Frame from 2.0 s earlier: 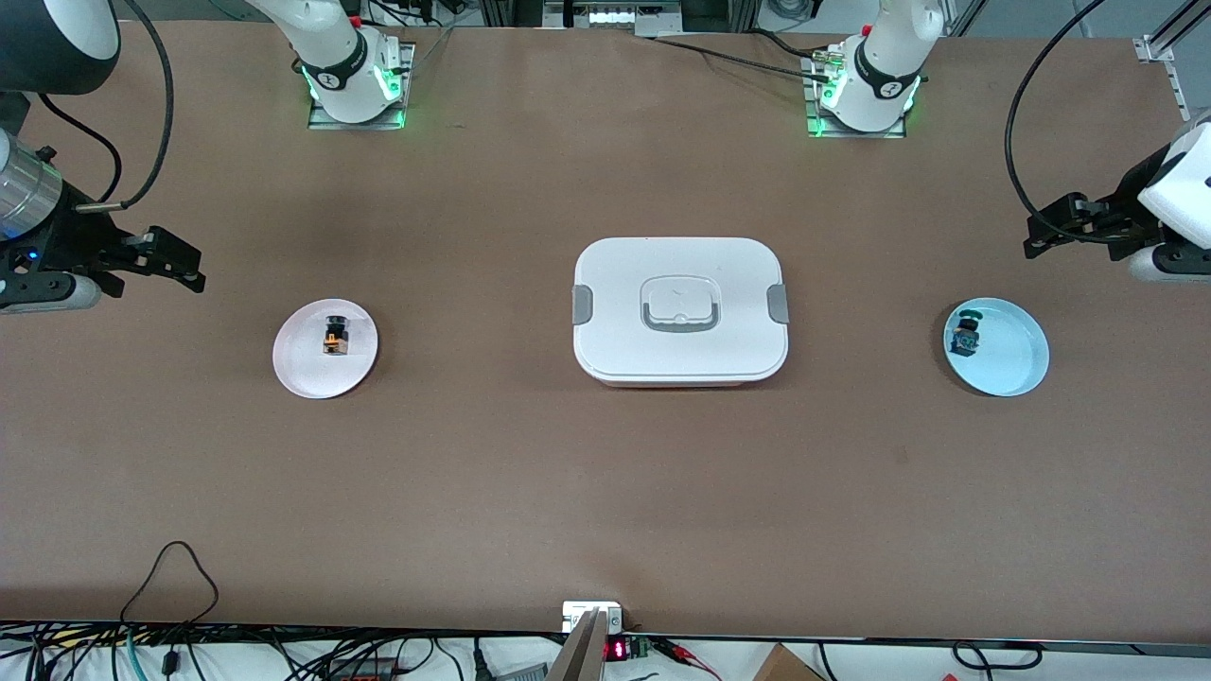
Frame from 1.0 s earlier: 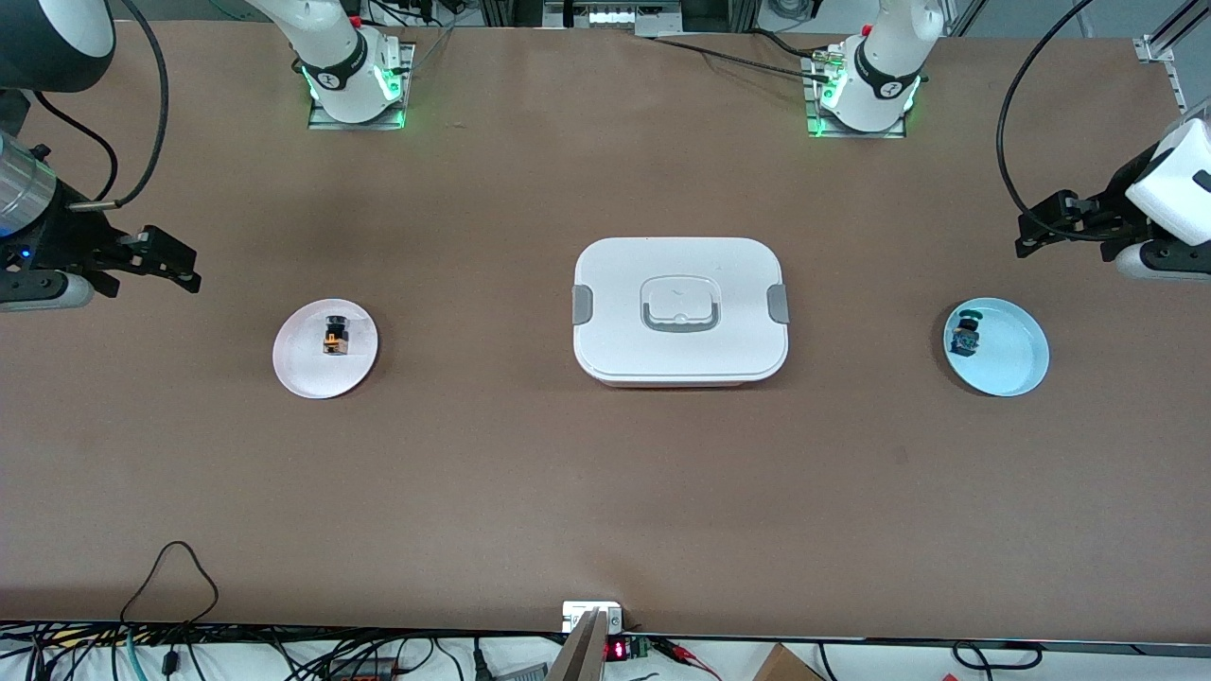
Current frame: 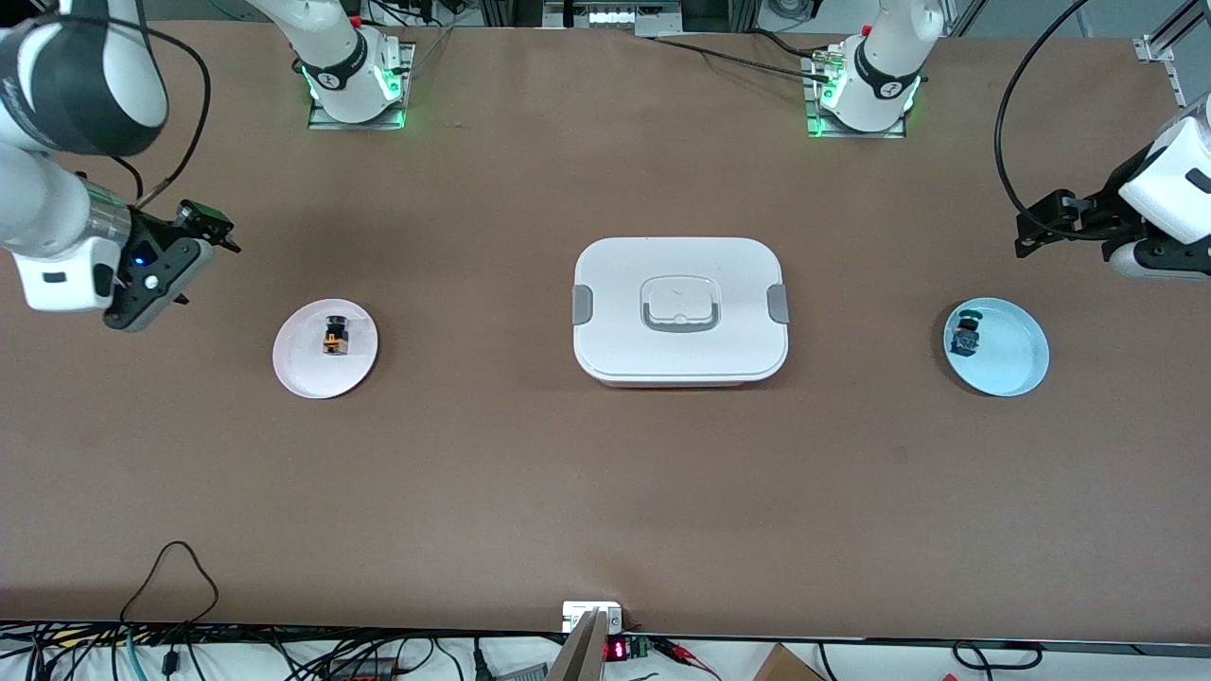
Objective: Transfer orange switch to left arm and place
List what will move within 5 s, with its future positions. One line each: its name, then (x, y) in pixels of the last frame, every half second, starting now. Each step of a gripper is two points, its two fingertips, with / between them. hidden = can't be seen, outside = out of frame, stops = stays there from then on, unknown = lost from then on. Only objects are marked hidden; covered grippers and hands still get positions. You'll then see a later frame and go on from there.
orange and black switch: (335, 335) (335, 335) (335, 335) (335, 335) (335, 335) (335, 335) (335, 335) (322, 329) (305, 288) (323, 233) (393, 217)
robot's left gripper: (1021, 250)/(1101, 254) (1021, 250)/(1101, 254) (1030, 252)/(1110, 254) (1030, 252)/(1109, 254) (1029, 257)/(1108, 259) (1032, 259)/(1111, 261) (1035, 260)/(1114, 262) (1036, 260)/(1116, 262) (1024, 258)/(1104, 262) (978, 246)/(1052, 253) (924, 228)/(986, 242)
robot's right gripper: (184, 296)/(232, 249) (246, 316)/(274, 268) (298, 334)/(310, 285) (317, 347)/(322, 299) (324, 354)/(327, 308) (326, 357)/(329, 312) (329, 354)/(331, 320) (315, 349)/(317, 312) (263, 303)/(267, 257) (282, 245)/(283, 195) (391, 238)/(385, 186)

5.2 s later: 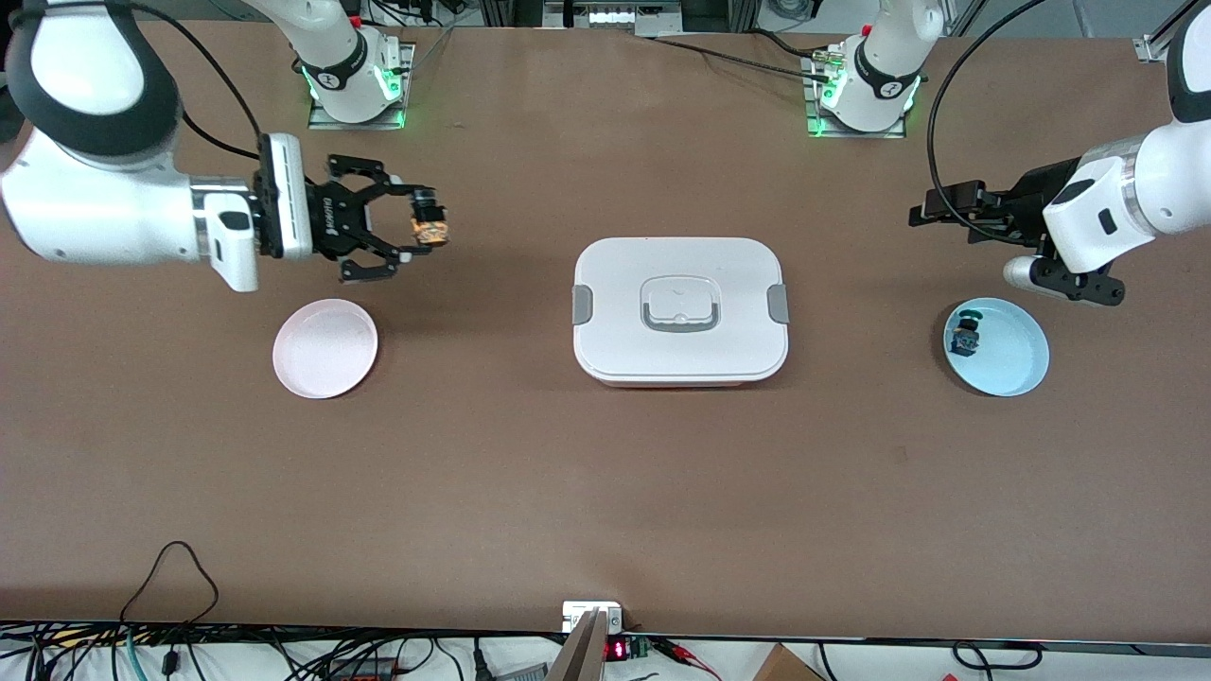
orange and black switch: (428, 219) (554, 219) (645, 220) (716, 228) (719, 253) stops
robot's left gripper: (913, 219)/(968, 236) (855, 213)/(892, 235) (824, 200)/(841, 222) (790, 216)/(789, 231) (756, 240)/(749, 250) (744, 255)/(740, 265) (725, 255)/(721, 263) (714, 261)/(710, 267) (714, 264)/(710, 269) (709, 264)/(706, 271) (704, 264)/(702, 268)
robot's right gripper: (427, 246)/(421, 194) (558, 251)/(555, 194) (655, 250)/(659, 192) (718, 259)/(726, 204) (714, 282)/(724, 228) stops

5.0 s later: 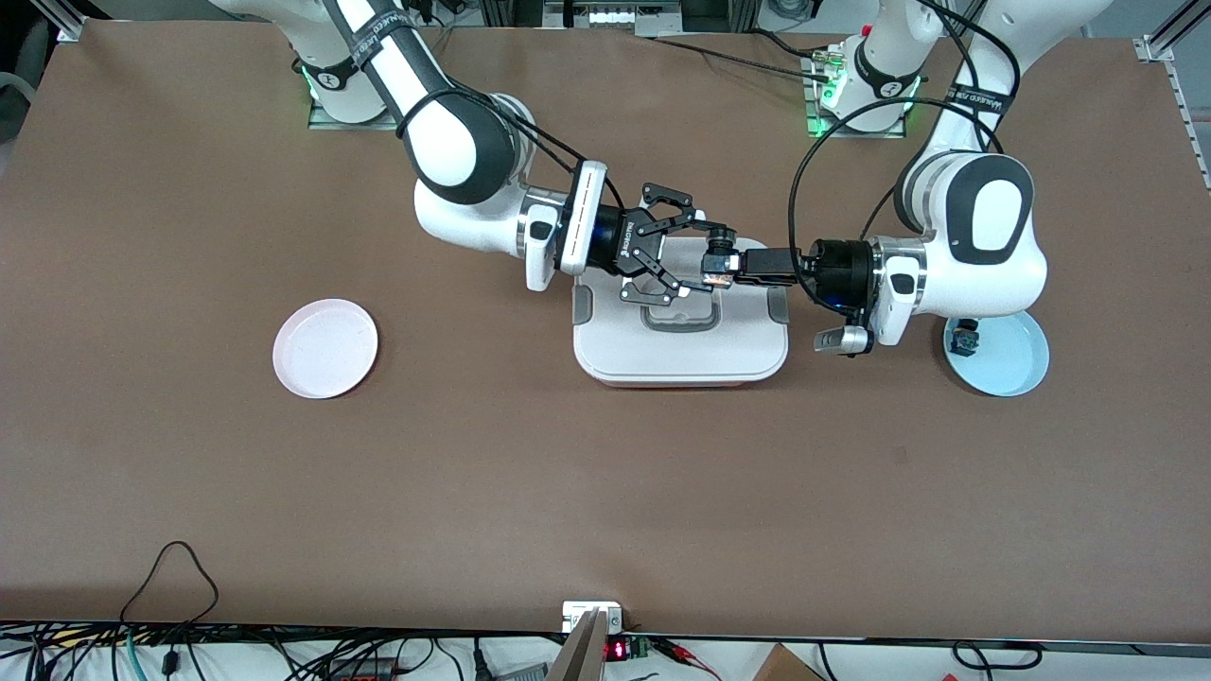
orange and black switch: (719, 253) (719, 253) (741, 254) (805, 255) (861, 253) (909, 250) (953, 250) (997, 256) (1027, 273) (1048, 288) (1046, 312)
robot's left gripper: (704, 264)/(702, 268) (703, 265)/(701, 269) (721, 259)/(717, 264) (791, 261)/(788, 267) (845, 261)/(846, 266) (897, 255)/(904, 262) (940, 252)/(950, 265) (985, 242)/(995, 260) (1021, 266)/(1028, 286) (1051, 280)/(1057, 300) (1036, 306)/(1040, 325)
robot's right gripper: (714, 286)/(725, 233) (685, 308)/(699, 234) (491, 321)/(494, 236) (345, 252)/(339, 172) (237, 211)/(238, 133) (171, 188)/(221, 135) (147, 184)/(222, 159) (128, 224)/(205, 208) (130, 248)/(207, 233) (129, 263)/(207, 248) (127, 263)/(206, 248)

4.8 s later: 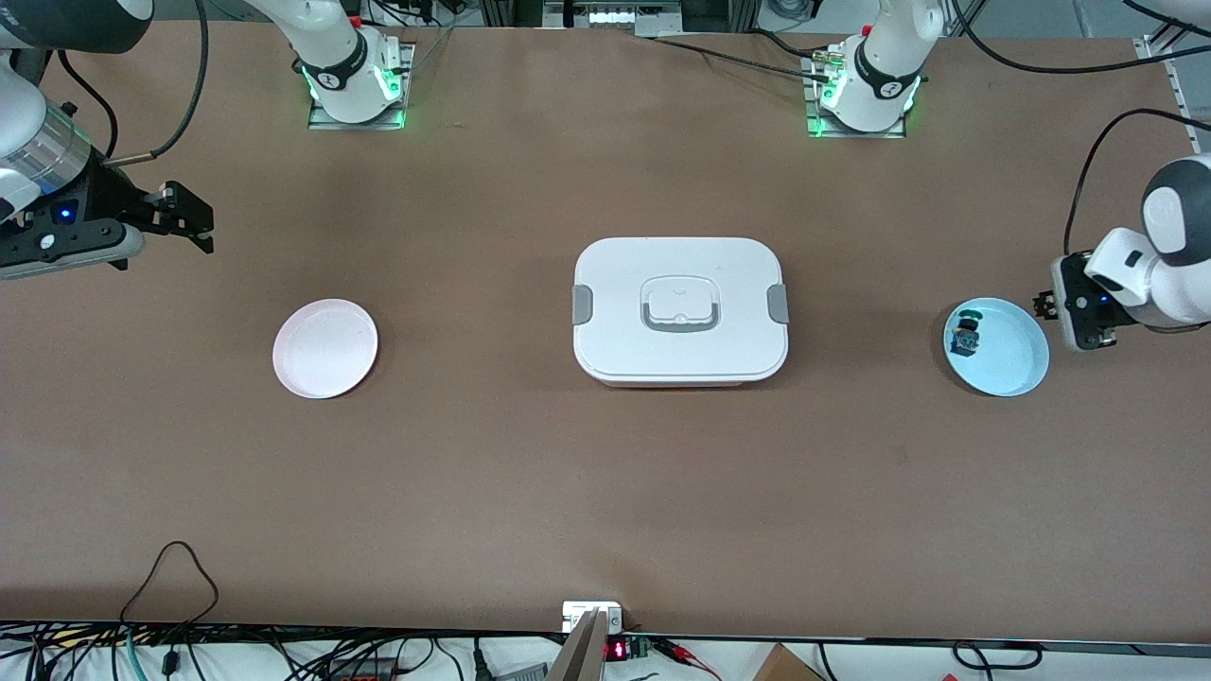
orange and black switch: (1048, 305) (1043, 326) (1033, 333) (1021, 334) (1010, 335) stops
robot's left gripper: (1046, 295)/(1050, 315) (1038, 320)/(1041, 339) (1037, 335)/(1040, 353) (1017, 332)/(1020, 350) (1007, 328)/(1010, 345) (1008, 325)/(1011, 342) (999, 332)/(1001, 348) (996, 323)/(1003, 358) (1006, 310)/(1015, 358) (1031, 305)/(1040, 358) (1049, 290)/(1060, 350)
robot's right gripper: (128, 263)/(206, 248) (127, 263)/(206, 248) (137, 264)/(215, 248) (145, 264)/(222, 247) (144, 264)/(221, 248) (142, 267)/(219, 251) (136, 268)/(213, 252) (132, 268)/(209, 253) (144, 258)/(218, 242) (160, 236)/(230, 220) (160, 236)/(230, 220)

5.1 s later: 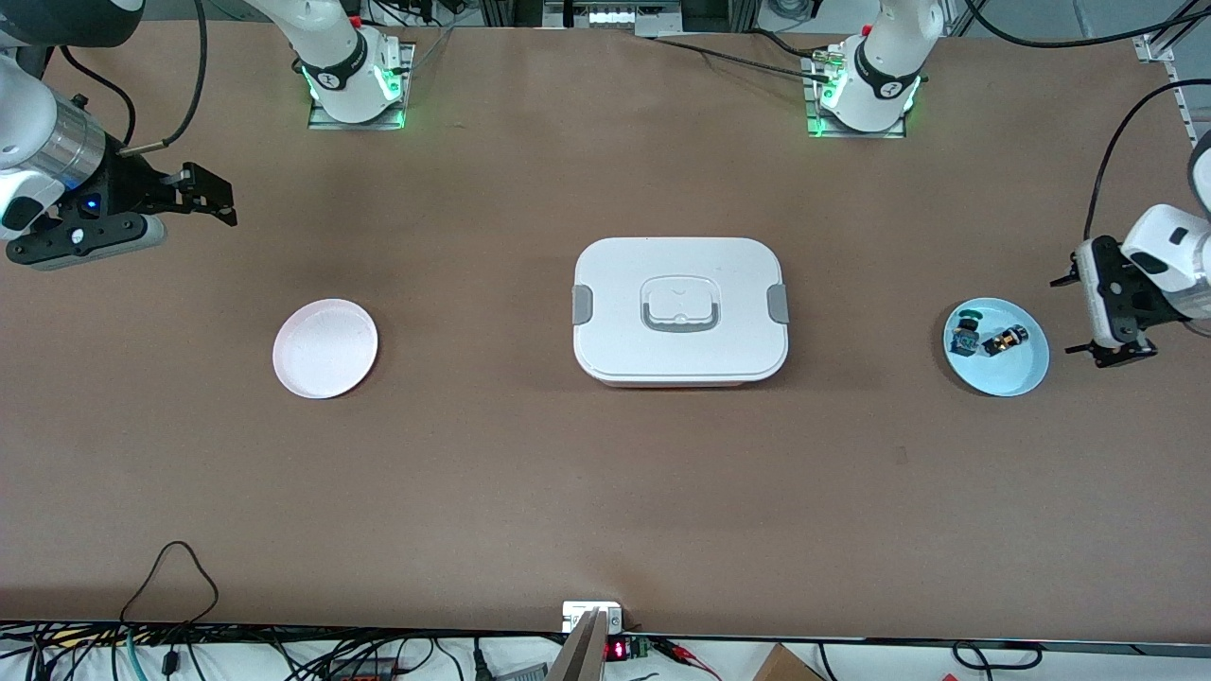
robot's left gripper: (1057, 288)/(1072, 348) (1069, 289)/(1110, 348) (1028, 289)/(1089, 326) (1011, 281)/(1077, 308) (1007, 291)/(1079, 298) (1012, 292)/(1086, 298) (1019, 292)/(1093, 298) (1017, 289)/(1095, 292) (1019, 275)/(1095, 276) (1028, 271)/(1104, 271) (1032, 279)/(1108, 279)
robot's right gripper: (160, 236)/(230, 220) (155, 239)/(226, 224) (149, 254)/(222, 239) (151, 253)/(224, 238) (146, 242)/(217, 228) (128, 258)/(202, 245) (172, 276)/(244, 258) (172, 257)/(244, 237) (167, 257)/(239, 239) (148, 270)/(224, 253) (156, 273)/(231, 254)

